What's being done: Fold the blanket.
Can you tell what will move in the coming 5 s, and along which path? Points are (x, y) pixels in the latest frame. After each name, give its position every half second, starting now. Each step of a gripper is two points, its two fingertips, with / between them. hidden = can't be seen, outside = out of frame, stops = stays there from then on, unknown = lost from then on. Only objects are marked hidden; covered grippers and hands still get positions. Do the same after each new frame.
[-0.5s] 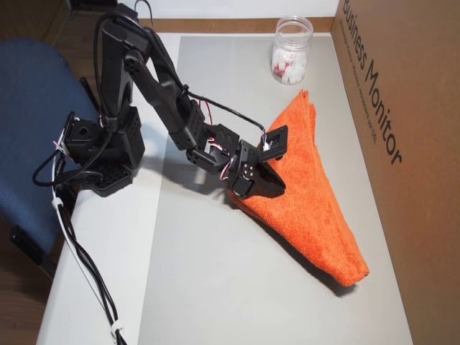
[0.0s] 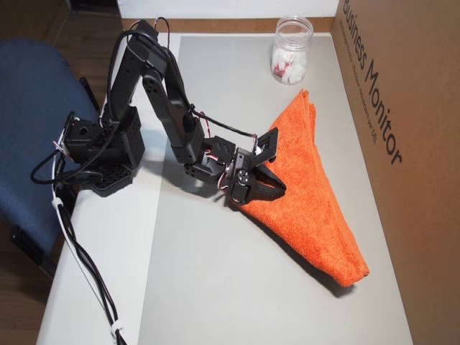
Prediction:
black robot gripper: (285, 193)/(286, 188) (286, 176)/(288, 171) (287, 159)/(289, 154) (279, 145)/(281, 140) (255, 136)/(257, 131) (231, 128)/(233, 122) (213, 128)/(215, 123) (205, 142)/(208, 138) (200, 154)/(202, 150) (189, 160)/(192, 156) (185, 162)/(188, 158)

